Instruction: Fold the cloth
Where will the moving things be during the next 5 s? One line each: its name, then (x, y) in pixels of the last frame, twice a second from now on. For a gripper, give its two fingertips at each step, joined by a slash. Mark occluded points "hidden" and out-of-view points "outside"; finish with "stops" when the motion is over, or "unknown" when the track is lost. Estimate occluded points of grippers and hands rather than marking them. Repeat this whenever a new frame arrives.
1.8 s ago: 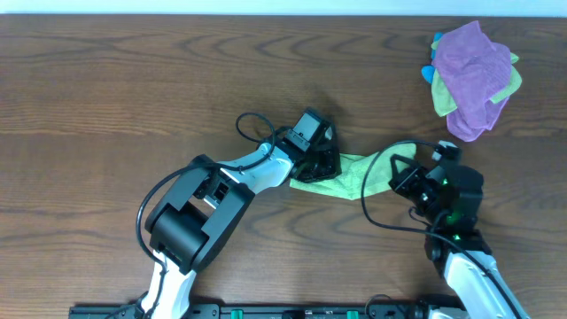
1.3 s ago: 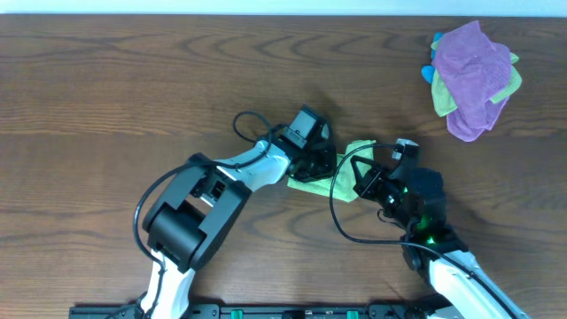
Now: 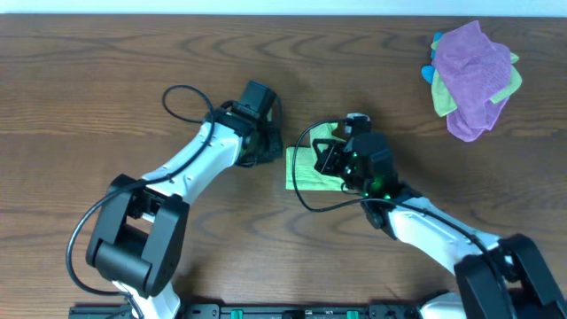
robot's left gripper: (272, 154)/(273, 154) (244, 142)/(245, 142) (234, 133)/(235, 132) (232, 137)/(234, 136) (231, 142)/(246, 135) (246, 151)/(275, 137) (259, 175)/(289, 162) (272, 177)/(300, 164) (276, 174)/(303, 161) (276, 178)/(305, 162) (294, 181)/(319, 165)
robot's right gripper: (314, 142)/(314, 142) (297, 154)/(308, 155) (277, 159)/(294, 159) (275, 152)/(295, 153) (334, 158)/(366, 158) (362, 209)/(402, 197) (365, 235)/(404, 222) stops

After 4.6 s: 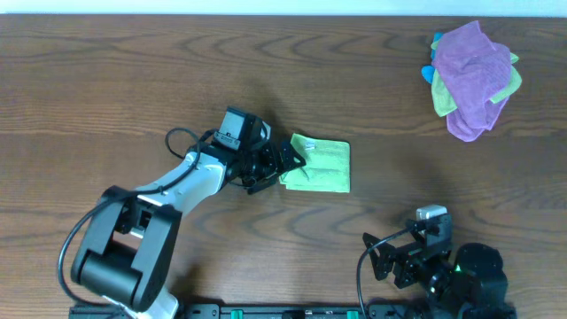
green cloth: (315, 164) (320, 164) (324, 165) (332, 163) (321, 142) (267, 80) (206, 47) (175, 41) (164, 53) (165, 67) (164, 71)
robot's left gripper: (277, 180)/(305, 163) (297, 182)/(321, 168) (302, 185)/(323, 174) (316, 182)/(321, 179) (312, 154)/(313, 154) (266, 69)/(266, 68) (200, 37)/(200, 36) (170, 34)/(170, 34) (169, 56)/(169, 55) (170, 83)/(172, 81) (167, 99)/(179, 84)

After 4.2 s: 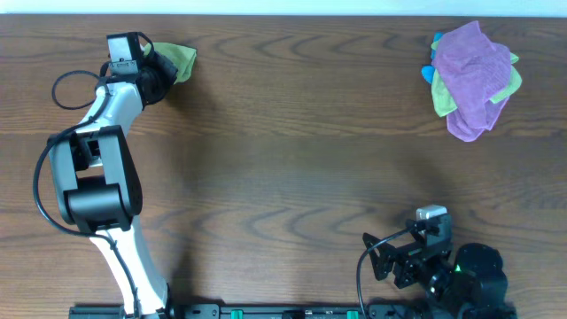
robot's left gripper: (171, 73)/(172, 72) (168, 91)/(175, 82) (163, 101)/(178, 83) (143, 101)/(168, 75) (144, 108)/(174, 82) (165, 106)/(192, 80) (129, 112)/(166, 91) (127, 167)/(166, 149) (131, 205)/(173, 193) (132, 226)/(175, 214) (132, 233)/(175, 221)

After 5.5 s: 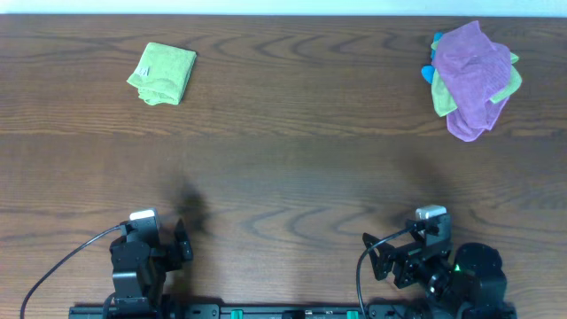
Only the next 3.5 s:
robot's right gripper: (365, 236)/(404, 223) (365, 236)/(404, 223) (371, 234)/(412, 223) (385, 219)/(430, 214) (392, 219)/(436, 218) stops

